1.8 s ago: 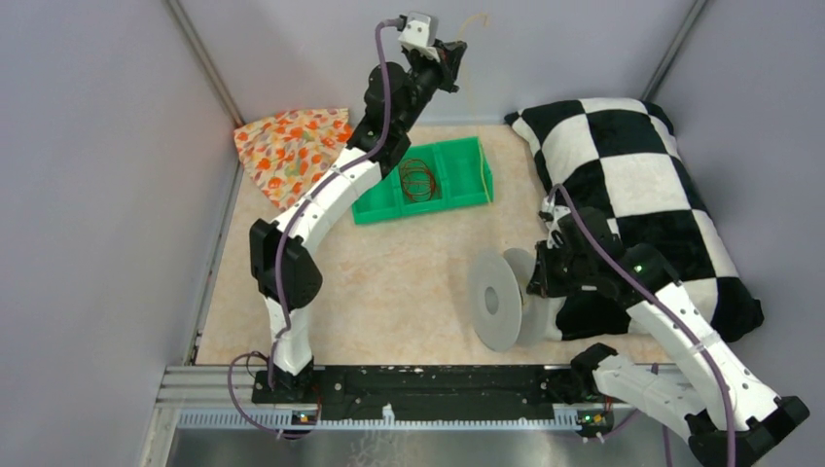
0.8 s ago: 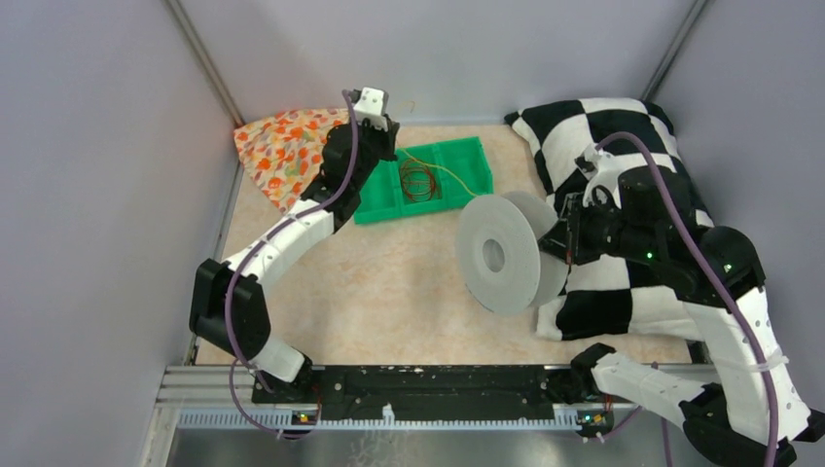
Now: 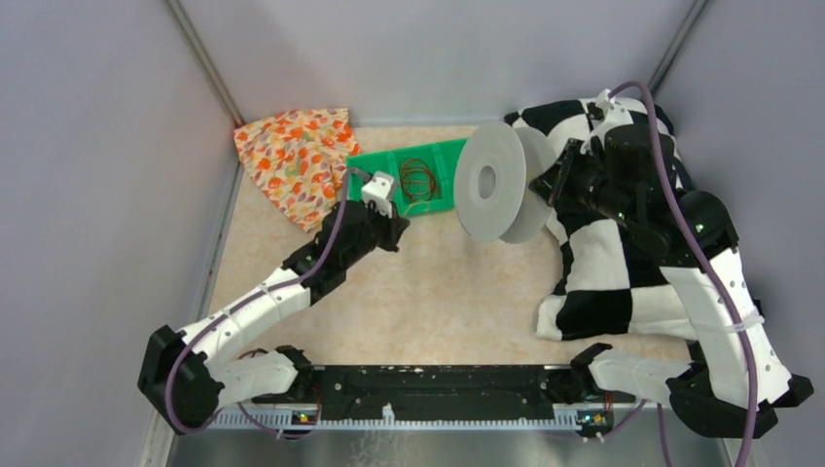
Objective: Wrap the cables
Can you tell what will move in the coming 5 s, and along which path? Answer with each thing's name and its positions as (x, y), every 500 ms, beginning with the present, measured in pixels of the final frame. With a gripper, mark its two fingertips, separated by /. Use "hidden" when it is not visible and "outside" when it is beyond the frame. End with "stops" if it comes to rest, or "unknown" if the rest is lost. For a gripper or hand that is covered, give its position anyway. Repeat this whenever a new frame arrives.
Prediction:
grey plastic spool: (505, 182) (514, 179) (522, 189) (515, 215) (509, 245) (514, 261) (514, 262) (511, 238) (511, 204) (511, 194) (513, 185)
thin yellow cable: (454, 197) (502, 193) (523, 200) (519, 222) (518, 243) (522, 252) (508, 232) (490, 196) (484, 179) hidden hidden
robot's left gripper: (408, 220)/(408, 220) (436, 272)/(436, 272) (467, 303)/(467, 303) (487, 287)/(487, 287) (506, 229)/(506, 229) (512, 177)/(512, 177) (495, 154)/(495, 154) (468, 176)/(468, 176) (465, 186)/(465, 186) (455, 193)/(466, 194) (436, 188)/(462, 192)
robot's right gripper: (532, 182)/(532, 182) (539, 171)/(539, 171) (549, 188)/(549, 188) (538, 211)/(538, 211) (528, 238)/(528, 238) (536, 258)/(536, 258) (534, 259)/(534, 259) (539, 236)/(539, 236) (534, 201)/(534, 201) (535, 196)/(535, 196) (538, 189)/(538, 189)

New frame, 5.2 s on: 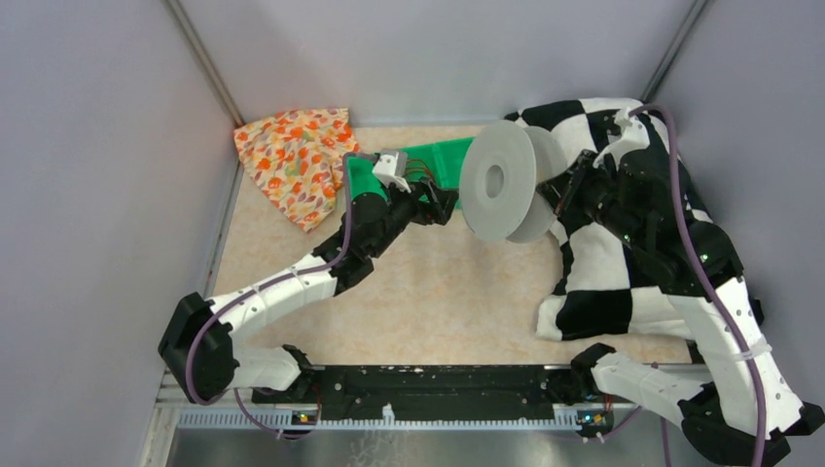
grey plastic spool: (513, 181) (513, 159) (511, 145) (511, 137) (510, 133) (509, 134) (507, 134) (509, 134) (512, 143) (502, 169) (494, 212)
thin yellow cable: hidden hidden hidden (535, 133) (535, 133) hidden hidden (532, 135) (522, 146) (509, 170) (504, 212)
robot's left gripper: (430, 184)/(460, 190) (408, 192)/(443, 198) (451, 222)/(475, 238) (491, 222)/(516, 237) (495, 201)/(520, 210) (498, 184)/(522, 192) (499, 179)/(515, 183) (496, 194)/(496, 194) (485, 199)/(485, 199) (512, 226)/(512, 226) (513, 204)/(513, 204)
robot's right gripper: (539, 184)/(539, 184) (540, 163)/(540, 163) (537, 152)/(537, 152) (537, 143)/(537, 143) (536, 142)/(536, 142) (534, 142)/(534, 142) (533, 142)/(533, 142) (533, 143)/(533, 143) (535, 149)/(535, 149) (524, 169)/(524, 169) (513, 205)/(513, 205)

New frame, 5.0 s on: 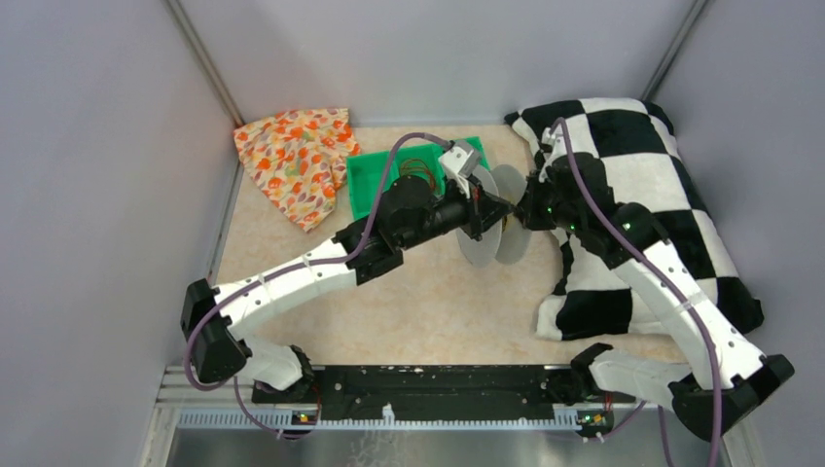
grey plastic spool: (494, 215) (499, 254) (497, 273) (481, 281) (461, 287) (446, 288) (445, 288) (442, 286) (443, 293) (440, 287) (447, 295)
thin yellow cable: (504, 215) (509, 243) hidden hidden hidden hidden hidden hidden hidden hidden hidden
robot's left gripper: (512, 204)/(512, 204) (507, 218)/(507, 218) (490, 231)/(490, 231) (472, 245)/(472, 245) (452, 272)/(452, 272) (435, 267)/(435, 267) (428, 286)/(428, 286) (424, 290)/(424, 290) (422, 279)/(422, 279) (420, 289)/(419, 289) (420, 292)/(415, 291)
robot's right gripper: (515, 210)/(515, 210) (516, 240)/(516, 240) (518, 256)/(518, 256) (516, 263)/(516, 263) (491, 268)/(491, 268) (465, 266)/(465, 266) (454, 259)/(454, 259) (450, 257)/(450, 257) (453, 267)/(453, 267) stops

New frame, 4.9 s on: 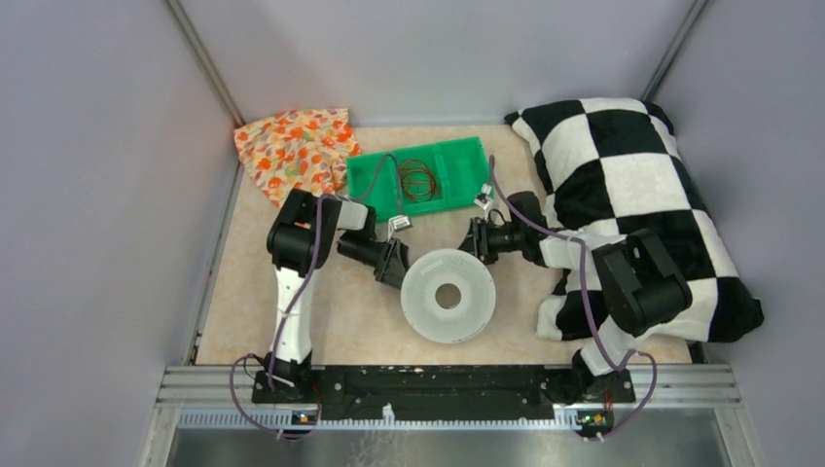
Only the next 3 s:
grey plastic spool: (447, 295) (447, 290) (439, 289) (420, 297) stops
robot's left gripper: (420, 291)/(414, 291) (415, 285)/(410, 284) (406, 252)/(401, 252) (403, 228)/(398, 230) (385, 167)/(400, 178) (340, 161)/(372, 168) (304, 204)/(342, 201)
robot's right gripper: (449, 262)/(454, 262) (450, 259)/(457, 260) (452, 255)/(468, 258) (458, 246)/(481, 251) (471, 201)/(501, 203) (533, 202)/(576, 205) (570, 200)/(617, 209)

